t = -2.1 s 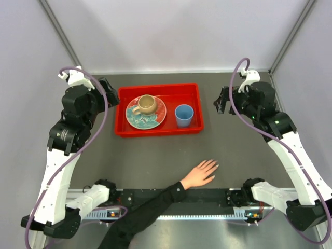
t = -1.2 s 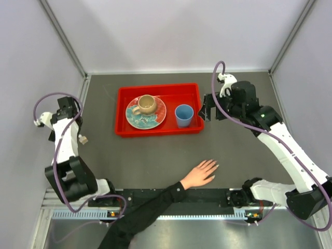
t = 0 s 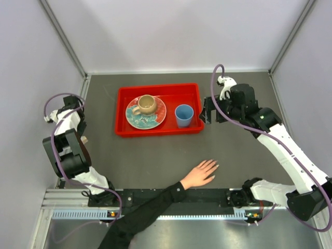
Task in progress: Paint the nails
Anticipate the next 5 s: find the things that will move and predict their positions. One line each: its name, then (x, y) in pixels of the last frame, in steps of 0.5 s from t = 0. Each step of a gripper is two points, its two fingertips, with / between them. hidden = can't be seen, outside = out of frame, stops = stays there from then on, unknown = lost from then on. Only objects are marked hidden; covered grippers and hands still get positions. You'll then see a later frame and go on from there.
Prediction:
beige nail polish bottle: (84, 140) (88, 138) (97, 135) hidden hidden (162, 151) (168, 156) stops
robot's left gripper: (78, 139)/(79, 135) (78, 137)/(78, 137) (111, 128)/(111, 128) (137, 141)/(137, 141) (146, 144)/(146, 144) (165, 149)/(165, 149) (168, 155)/(169, 155) (163, 152)/(173, 148) (125, 132)/(143, 124) (98, 137)/(112, 131) (101, 138)/(116, 133)
robot's right gripper: (200, 116)/(217, 112) (200, 118)/(217, 114) (203, 118)/(221, 114) (205, 122)/(223, 118) (204, 122)/(222, 119) (206, 127)/(224, 124) (209, 131)/(227, 127) (208, 134)/(226, 130) (189, 147)/(200, 138) (163, 151)/(171, 144) (163, 153)/(169, 148)

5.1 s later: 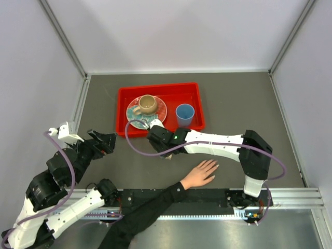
beige nail polish bottle: (168, 156) (168, 156) (170, 155) (176, 153) (187, 146) (189, 147) (187, 146) (185, 144) (185, 144) (183, 141) (181, 138)
robot's left gripper: (101, 138)/(116, 133) (103, 138)/(117, 133) (104, 138)/(119, 133) (120, 135)/(135, 136) (172, 142)/(177, 154) (184, 142)/(185, 152) (186, 143)/(187, 151) (187, 144)/(187, 150) (187, 145)/(187, 150) (187, 145)/(188, 150) (186, 141)/(187, 144)
robot's right gripper: (163, 153)/(169, 148) (164, 153)/(169, 149) (166, 152)/(167, 151) (179, 140)/(181, 139) (192, 136)/(194, 134) (192, 141)/(193, 140) (191, 141)/(192, 139) (188, 137)/(189, 136) (187, 137)/(189, 136) (187, 139)/(188, 137) (183, 138)/(197, 128)

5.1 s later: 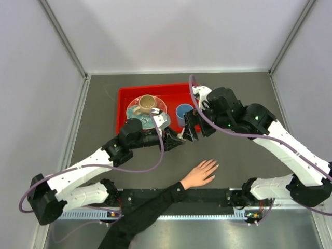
beige nail polish bottle: (181, 137) (178, 133) (175, 128) (174, 127) (178, 142) (178, 144) (171, 127) hidden hidden hidden (175, 146)
white nail polish cap with brush: (183, 131) hidden hidden hidden (179, 145) (177, 137) (171, 121) hidden hidden hidden (173, 137)
robot's left gripper: (184, 138)/(185, 141) (176, 123)/(179, 125) (177, 125)/(180, 127) (176, 127)/(179, 130) (178, 136)/(180, 139) (184, 159)/(183, 162) (172, 122)/(175, 124) (170, 122)/(172, 124) (170, 122)/(172, 124) (169, 126)/(172, 127) (179, 149)/(179, 152)
robot's right gripper: (184, 136)/(199, 127) (178, 119)/(190, 118) (174, 120)/(179, 119) (174, 121)/(179, 119) (175, 129)/(176, 128) (176, 151)/(176, 149) (168, 130)/(179, 124) (169, 120)/(180, 115) (163, 116)/(171, 113) (166, 116)/(167, 116) (171, 140)/(171, 139)

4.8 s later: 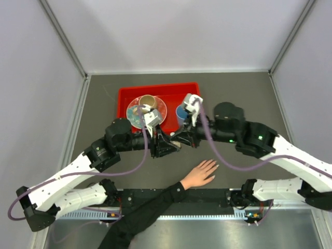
beige nail polish bottle: (175, 144) (175, 150) (172, 140) (166, 127) (163, 123) (163, 125) (164, 135) (166, 148) (165, 138) (161, 124) (161, 127)
white nail polish cap with brush: (173, 135) (173, 142) (173, 132) (168, 121) hidden hidden hidden (168, 140) (168, 131) (164, 118) hidden
robot's left gripper: (178, 144)/(179, 147) (178, 151)/(178, 154) (176, 143)/(177, 146) (166, 125)/(169, 127) (165, 122)/(168, 125) (164, 124)/(167, 127) (166, 134)/(168, 136) (170, 154)/(170, 157) (168, 132)/(170, 135) (162, 122)/(164, 125) (162, 122)/(164, 125)
robot's right gripper: (171, 135)/(172, 135) (172, 143)/(172, 142) (174, 135)/(174, 134) (175, 121)/(186, 116) (164, 118)/(174, 116) (163, 119)/(169, 117) (164, 127)/(165, 127) (165, 148)/(165, 146) (165, 135)/(176, 120) (162, 114)/(172, 111) (162, 116)/(163, 116)

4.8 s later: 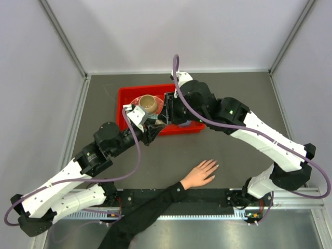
beige nail polish bottle: (160, 123) (163, 133) (168, 146) (163, 130) (160, 123) (161, 127) (167, 143) (164, 132) (162, 121) (162, 120) (163, 124)
white nail polish cap with brush: hidden hidden (172, 141) (165, 123) hidden hidden (168, 135) (165, 124) (163, 114) hidden hidden
robot's left gripper: (161, 122)/(164, 124) (165, 133)/(167, 136) (174, 154)/(173, 158) (164, 126)/(166, 129) (160, 123)/(163, 126) (160, 124)/(163, 127) (171, 152)/(172, 156) (168, 134)/(170, 137) (163, 121)/(165, 124) (163, 120)/(166, 122) (165, 125)/(167, 128)
robot's right gripper: (160, 116)/(166, 115) (163, 127)/(164, 126) (169, 150)/(168, 148) (166, 123)/(177, 116) (158, 114)/(167, 111) (160, 115)/(161, 115) (167, 143)/(167, 142) (166, 131)/(171, 121) (167, 111)/(178, 106) (160, 114)/(167, 111) (164, 118)/(164, 117)

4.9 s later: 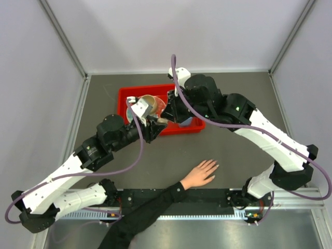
beige nail polish bottle: (162, 121) (166, 134) (168, 142) (169, 139) stops
white nail polish cap with brush: hidden hidden (170, 134) (171, 131) (172, 130) (172, 130) (172, 129) (173, 128) (174, 126) (176, 125) (184, 121)
robot's left gripper: (164, 122)/(166, 124) (171, 144)/(171, 148) (171, 142)/(172, 146) (172, 140)/(173, 143) stops
robot's right gripper: (163, 114)/(164, 114) (169, 135)/(169, 134) (169, 135)/(169, 133) (170, 130)/(176, 120) (171, 133)/(175, 127) (170, 134)/(173, 130) (169, 132)/(171, 130) (170, 129)/(172, 128) (172, 127)/(174, 125) (174, 124)/(176, 123) (178, 122)/(180, 120)

